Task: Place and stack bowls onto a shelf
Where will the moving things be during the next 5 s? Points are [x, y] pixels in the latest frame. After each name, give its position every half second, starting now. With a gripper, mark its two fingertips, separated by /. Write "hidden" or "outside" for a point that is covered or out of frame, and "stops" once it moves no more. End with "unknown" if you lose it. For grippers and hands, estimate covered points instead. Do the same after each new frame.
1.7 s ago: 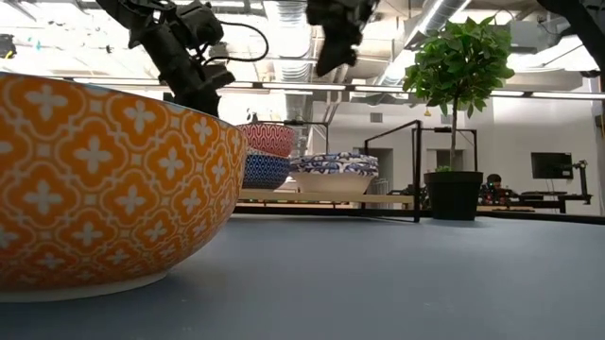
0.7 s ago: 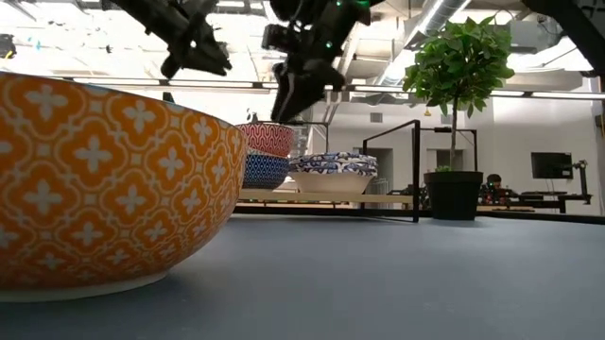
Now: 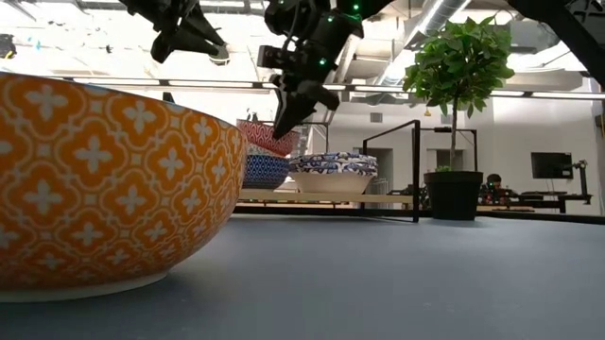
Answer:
red patterned bowl: [266, 139] [253, 120] [242, 108] [243, 120] [247, 124] [248, 125] [249, 127] [247, 126] [246, 123] [249, 126] [252, 131]
robot's left gripper: [217, 53]/[221, 45] [215, 55]/[220, 49] [211, 62]/[215, 56] [210, 62]/[215, 56] [210, 63]/[215, 56] [210, 63]/[215, 56] [208, 64]/[214, 58] [206, 68]/[211, 62] stops
robot's right gripper: [274, 136]/[274, 136] [270, 103]/[269, 102] [251, 113]/[251, 112] [252, 118]/[251, 117] [253, 121]/[252, 120] [253, 121]/[253, 121] [255, 121]/[254, 120] [257, 125]/[256, 124] [253, 122]/[253, 122] [273, 119]/[273, 118] [264, 124]/[264, 124]

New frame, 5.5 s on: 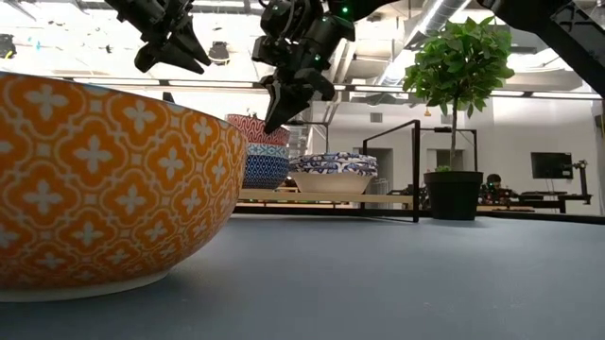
orange patterned bowl: [68, 183] [68, 183] [68, 183] [68, 183] [68, 183] [68, 183] [68, 183] [68, 183] [68, 183] [105, 162] [205, 123]
robot's left gripper: [203, 71]/[208, 65] [203, 71]/[208, 65] [203, 71]/[208, 65] [202, 53]/[205, 45] [195, 46]/[198, 36] [193, 51]/[197, 42] [191, 59]/[196, 51] stops
robot's right gripper: [267, 131]/[266, 130] [268, 132]/[266, 131] [275, 124]/[270, 122] [295, 52]/[288, 65] outside/[207, 20] [208, 47]/[211, 72] [149, 50]/[156, 88] [151, 93]/[154, 121] [152, 141]/[154, 162] [162, 168]/[164, 182] [180, 190]/[180, 193]

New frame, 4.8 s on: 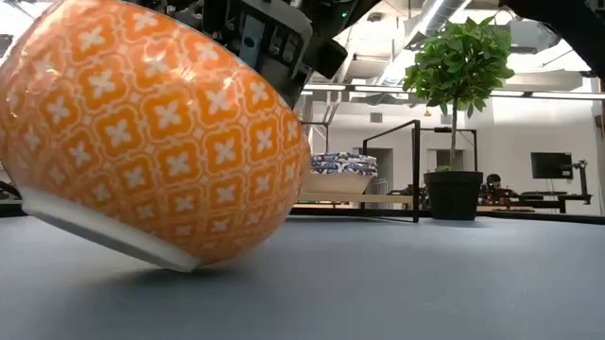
orange patterned bowl: [154, 134] [263, 109] [285, 41] [293, 61] [267, 96] [266, 105] [265, 113] [262, 121] [260, 128] stops
robot's right gripper: [171, 199]/[172, 204] [245, 151]/[244, 153] [286, 45]/[286, 46] [299, 67]/[300, 68] [273, 99]/[273, 100] [271, 103]/[271, 104] [269, 119]/[269, 119] [268, 114]/[270, 119] [290, 66]/[292, 74] [268, 86]/[270, 92] [259, 119]/[261, 124]

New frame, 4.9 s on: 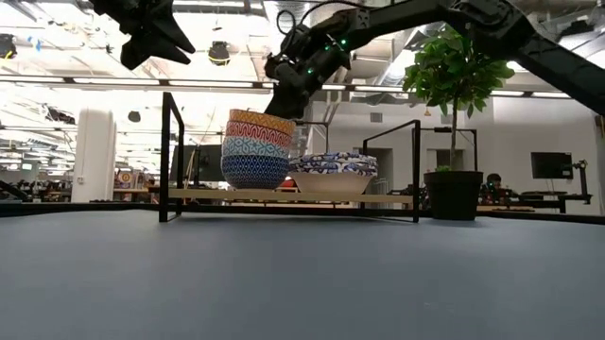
robot's left gripper: [189, 61]/[193, 53] [189, 61]/[193, 53] [189, 62]/[193, 53] [189, 61]/[193, 53] [190, 60]/[193, 52] [164, 17]/[167, 7] outside outside outside outside [133, 6]/outside
robot's right gripper: [260, 120]/[262, 125] [250, 96]/[253, 101] [232, 97]/[238, 100] [233, 119]/[238, 122] [238, 103]/[243, 105] outside outside outside outside outside outside/[498, 9]

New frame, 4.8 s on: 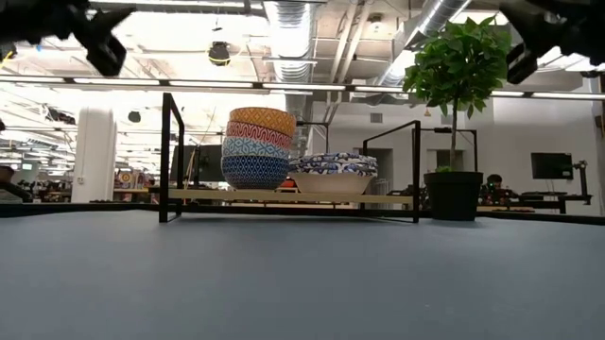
robot's left gripper: [135, 5]/outside [133, 38]/[119, 21] [131, 47]/[117, 32] [132, 74]/[120, 59] [132, 75]/[120, 60] [132, 75]/[120, 60] [132, 75]/[120, 60] [139, 83]/[130, 69] stops
robot's right gripper: outside/[498, 6] outside/[505, 7] [523, 35]/[507, 51] [529, 83]/[514, 97] [530, 86]/[515, 100] stops

